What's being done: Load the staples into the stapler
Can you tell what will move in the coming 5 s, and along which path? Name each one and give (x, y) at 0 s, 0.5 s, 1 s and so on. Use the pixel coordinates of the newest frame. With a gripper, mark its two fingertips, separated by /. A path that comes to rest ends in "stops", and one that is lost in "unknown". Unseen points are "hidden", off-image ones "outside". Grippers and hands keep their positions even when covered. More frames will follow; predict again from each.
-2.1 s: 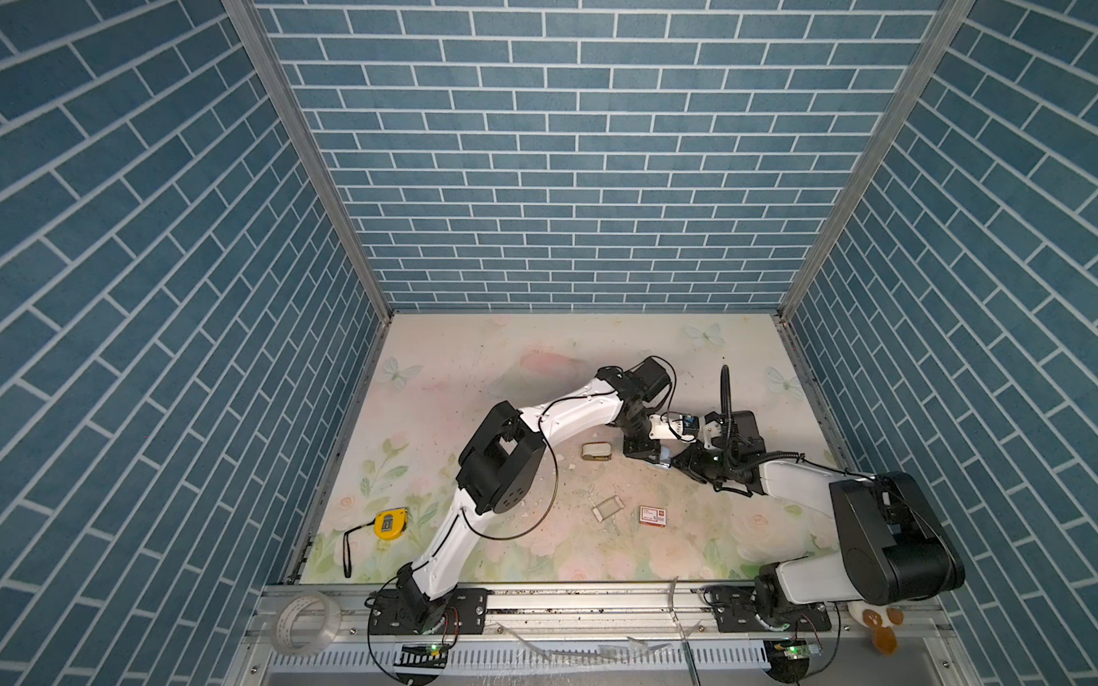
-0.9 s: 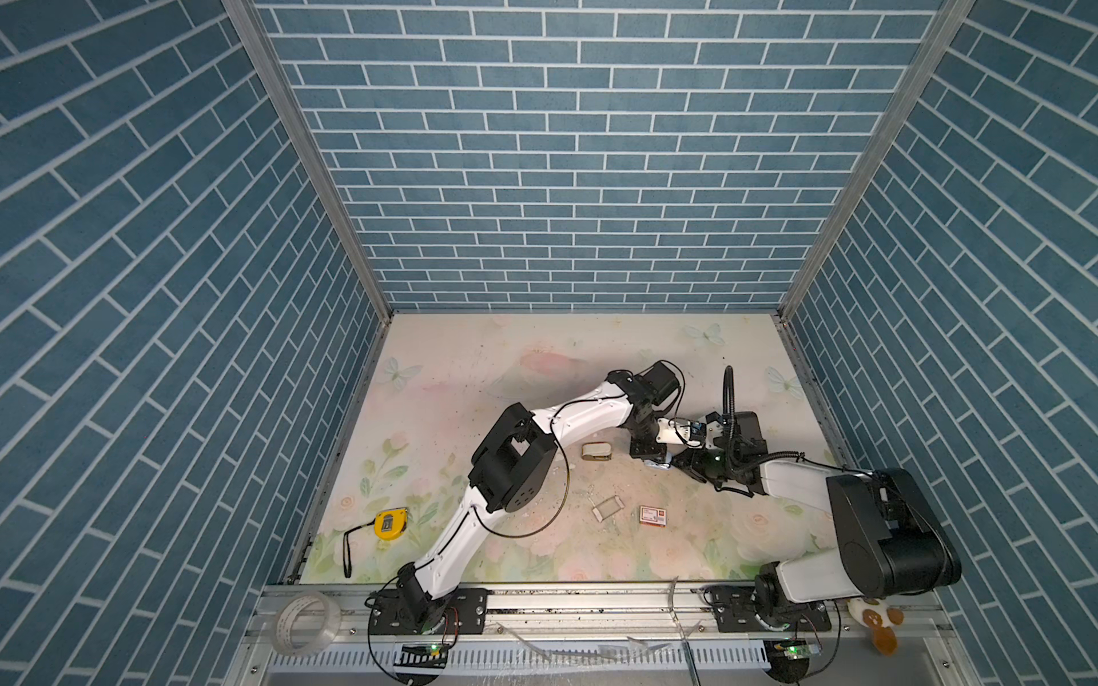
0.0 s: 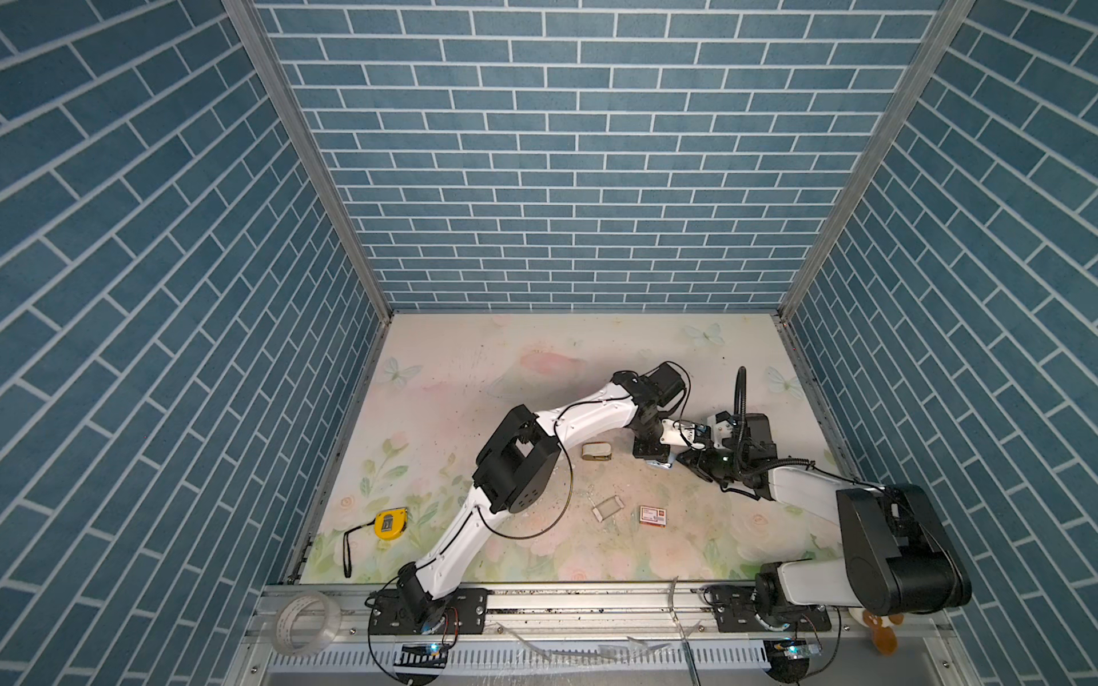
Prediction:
robot's left gripper: (665, 451)/(664, 461) (665, 452)/(664, 462) (667, 452)/(666, 463) (666, 456)/(664, 466) (666, 459)/(663, 469) (657, 462)/(655, 472) (653, 461)/(650, 474) (654, 450)/(651, 474) (619, 405)/(623, 449) (496, 395)/(526, 427) (446, 422)/(486, 437)
robot's right gripper: (678, 457)/(680, 459) (700, 456)/(702, 459) (724, 462)/(726, 464) (730, 467)/(731, 468) (730, 469)/(731, 470) (730, 469)/(732, 470) (730, 472)/(733, 474) (727, 470)/(735, 477) (716, 440)/(748, 459) (732, 407)/(774, 418) (740, 414)/(782, 424)

